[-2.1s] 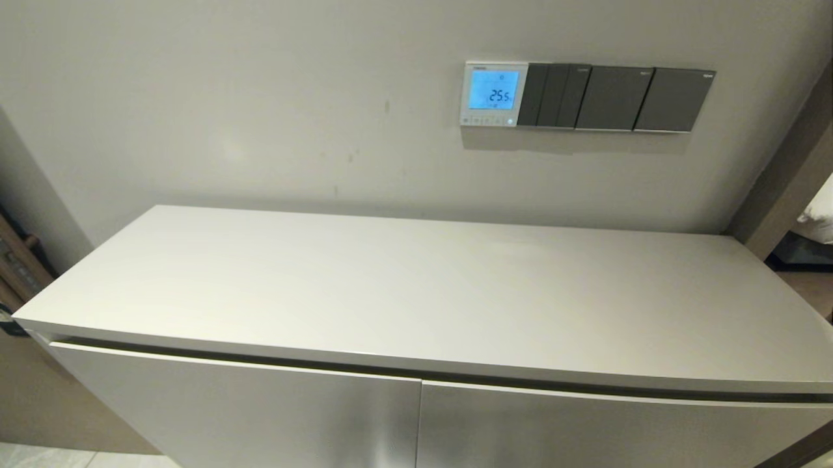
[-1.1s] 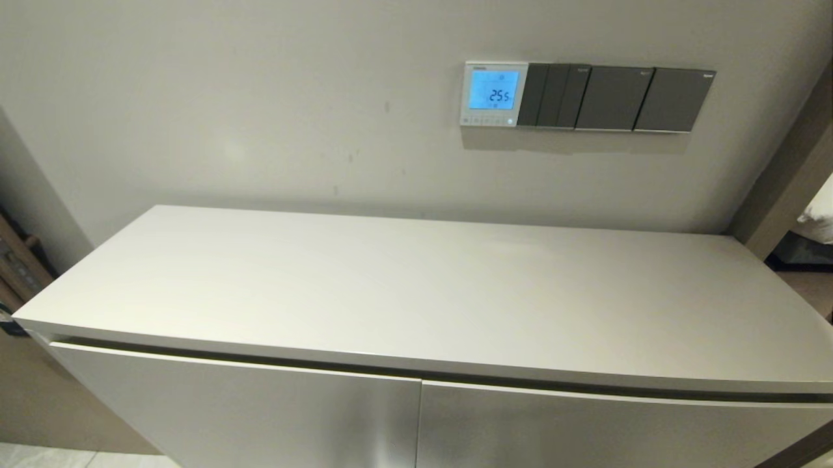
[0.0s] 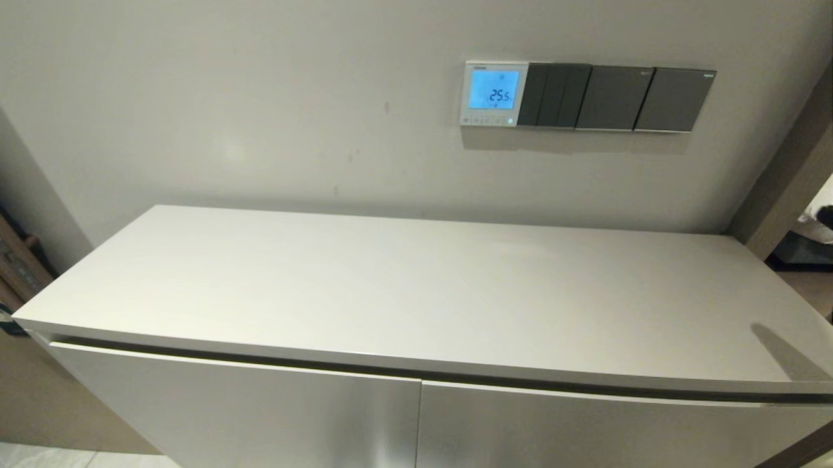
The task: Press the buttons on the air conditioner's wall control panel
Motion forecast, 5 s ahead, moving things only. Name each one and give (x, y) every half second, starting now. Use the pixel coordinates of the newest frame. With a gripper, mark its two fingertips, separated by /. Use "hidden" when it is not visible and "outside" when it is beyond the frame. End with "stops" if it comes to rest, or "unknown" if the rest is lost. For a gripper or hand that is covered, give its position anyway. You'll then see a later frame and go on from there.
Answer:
robot's right gripper: (793, 211)/(796, 211) (642, 117)/(644, 118) (585, 105)/(588, 105) (562, 112)/(564, 112) (546, 126)/(548, 126) (538, 130)/(540, 131) (523, 115)/(525, 116) (514, 120)/(516, 120) stops

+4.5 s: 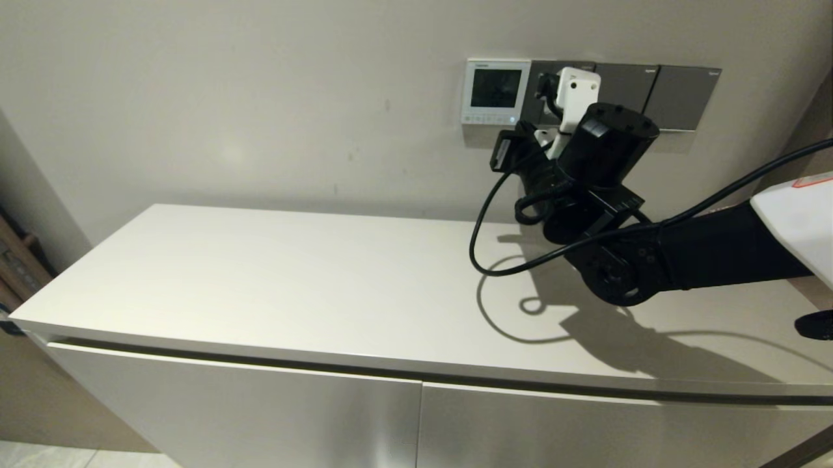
robot's right gripper: (511, 122)/(514, 122) (513, 123)/(515, 123) (511, 119)/(513, 120) (509, 114)/(511, 114) (504, 120)/(506, 120) (505, 119)/(507, 119) (502, 107)/(504, 108) (502, 104)/(504, 104) (492, 115)/(495, 115) (521, 121)/(523, 121) (624, 140)/(627, 140)

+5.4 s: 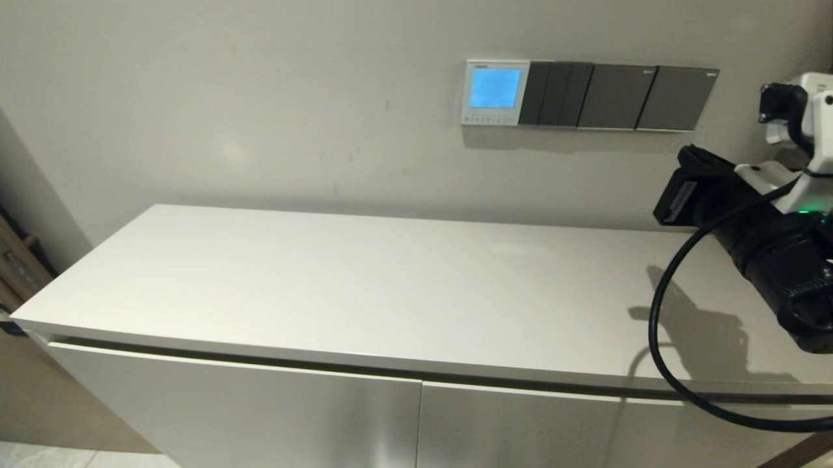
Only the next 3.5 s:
robot's right gripper: (670, 149)/(674, 148) (763, 188)/(766, 188) outside outside outside outside outside outside

